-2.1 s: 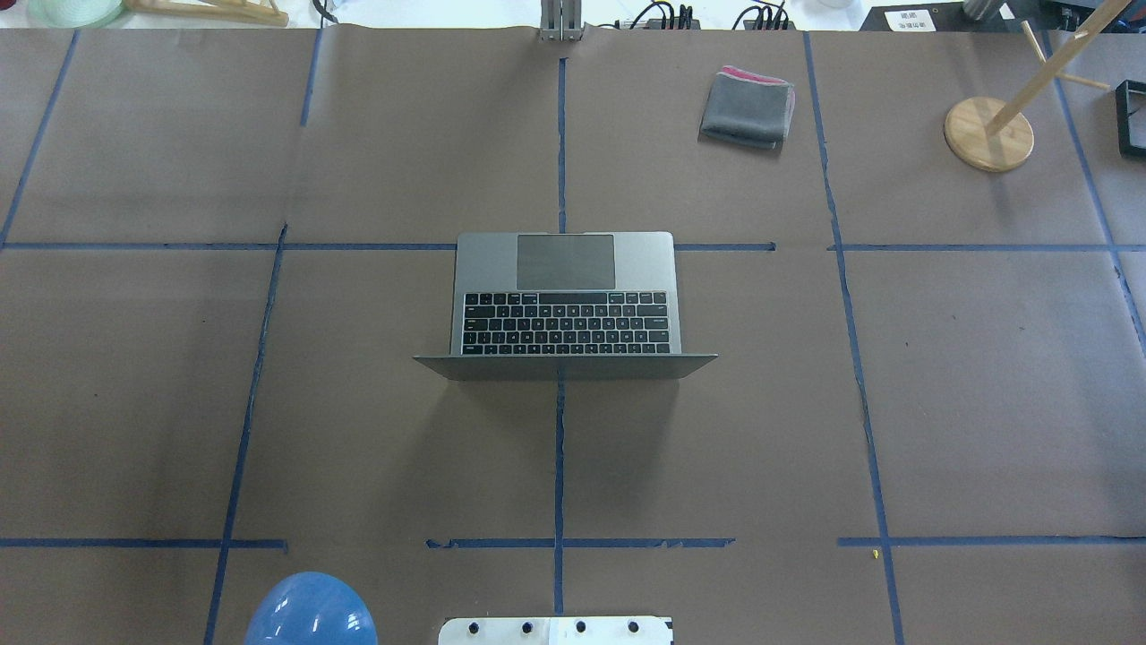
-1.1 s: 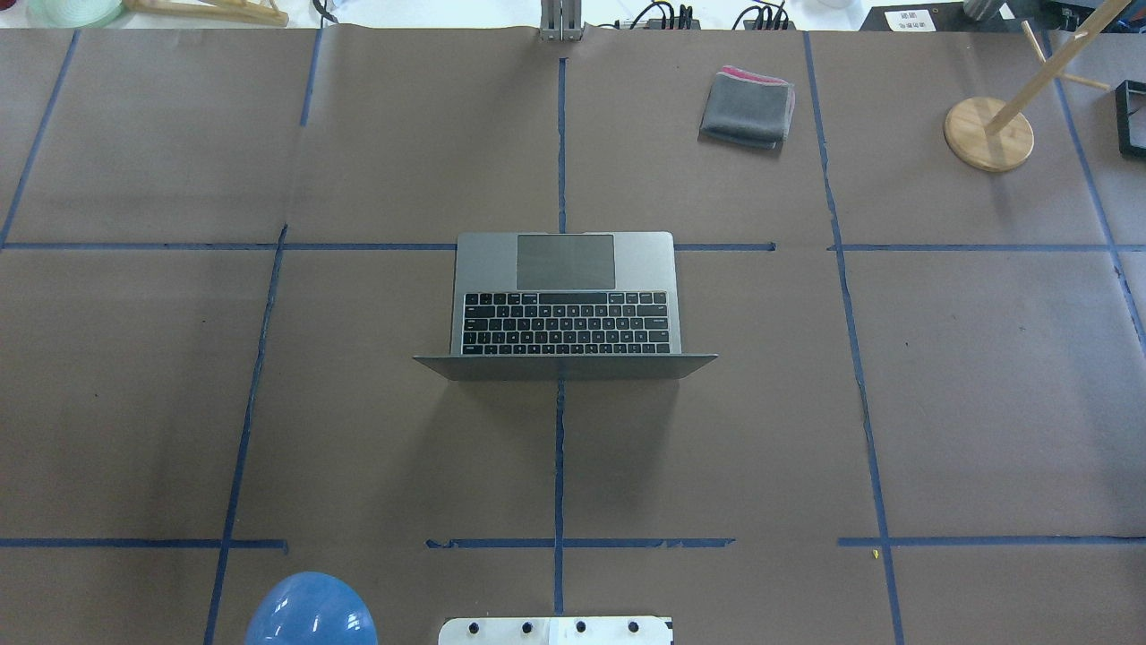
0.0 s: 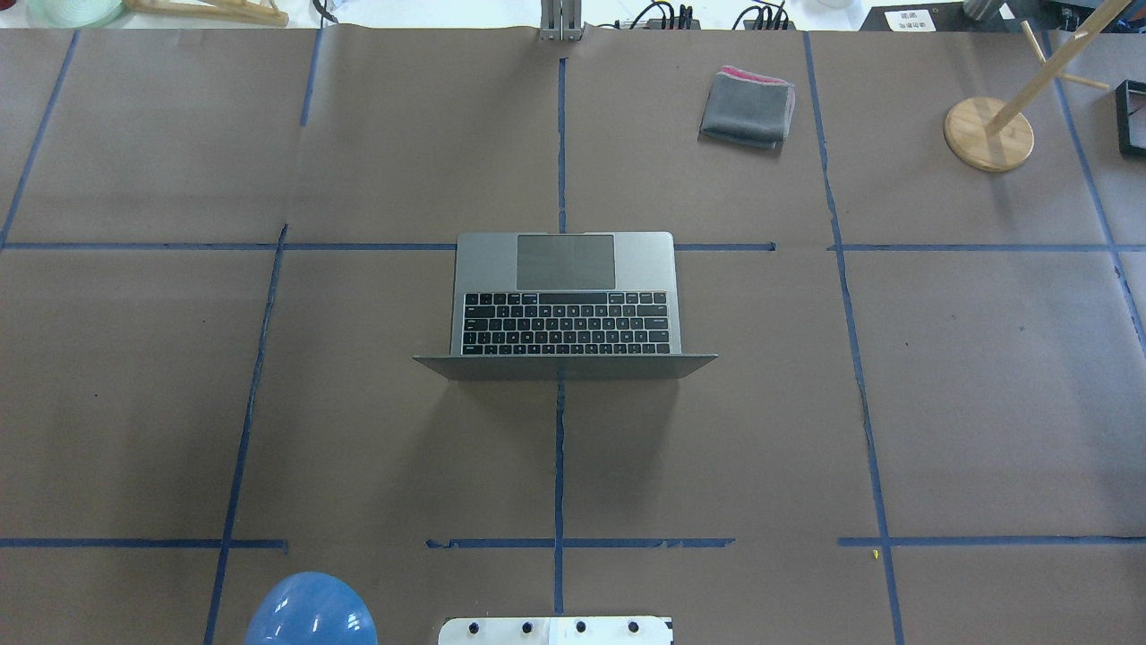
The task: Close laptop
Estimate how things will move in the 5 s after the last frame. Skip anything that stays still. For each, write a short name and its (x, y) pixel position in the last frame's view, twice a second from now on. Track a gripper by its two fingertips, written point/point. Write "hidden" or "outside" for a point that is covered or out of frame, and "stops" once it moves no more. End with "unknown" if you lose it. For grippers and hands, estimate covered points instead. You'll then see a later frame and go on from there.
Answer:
robot's left gripper: outside outside (47, 234)/(136, 223) (261, 311)/(320, 300) (354, 373)/(357, 372) (396, 427)/(397, 427) (434, 467)/(435, 467) (463, 457)/(464, 457) (476, 431)/(477, 431) (479, 382)/(480, 382) (475, 329)/(475, 329)
robot's right gripper: outside outside outside outside (1090, 255)/(1107, 258) (949, 326)/(949, 326) (805, 394)/(805, 394) (703, 426)/(703, 426) (655, 426)/(655, 426) (664, 394)/(664, 394) (660, 346)/(660, 346)

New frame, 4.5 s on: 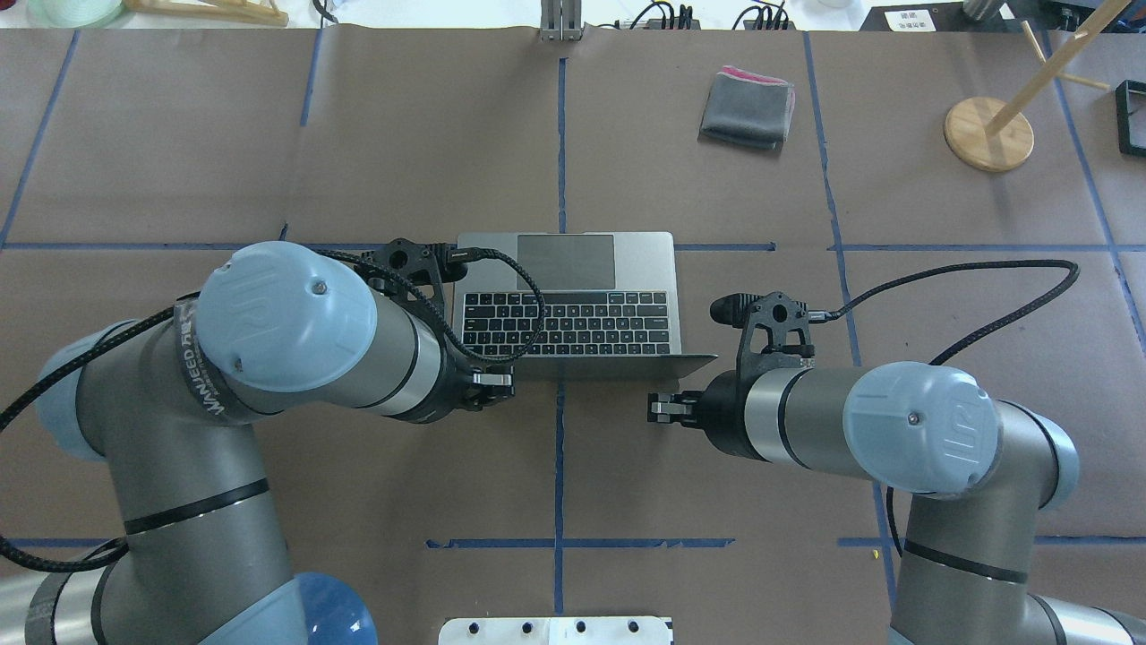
robot's left gripper: (478, 384)/(479, 384) (475, 331)/(475, 330) (480, 305)/(481, 304) (484, 276)/(485, 276) (489, 265)/(490, 265) (492, 262)/(493, 262) (490, 265)/(491, 265) (489, 268)/(489, 268) (476, 257)/(502, 253) (348, 195)/(411, 177) (157, 165)/(227, 161)
robot's right gripper: (664, 396)/(664, 396) (661, 348)/(661, 348) (658, 297)/(658, 297) (652, 270)/(652, 270) (654, 260)/(654, 260) (645, 242)/(645, 242) (663, 208)/(664, 208) (670, 161)/(723, 182) (718, 129)/(781, 159) (811, 139)/(882, 157) (1000, 211)/(1076, 199)

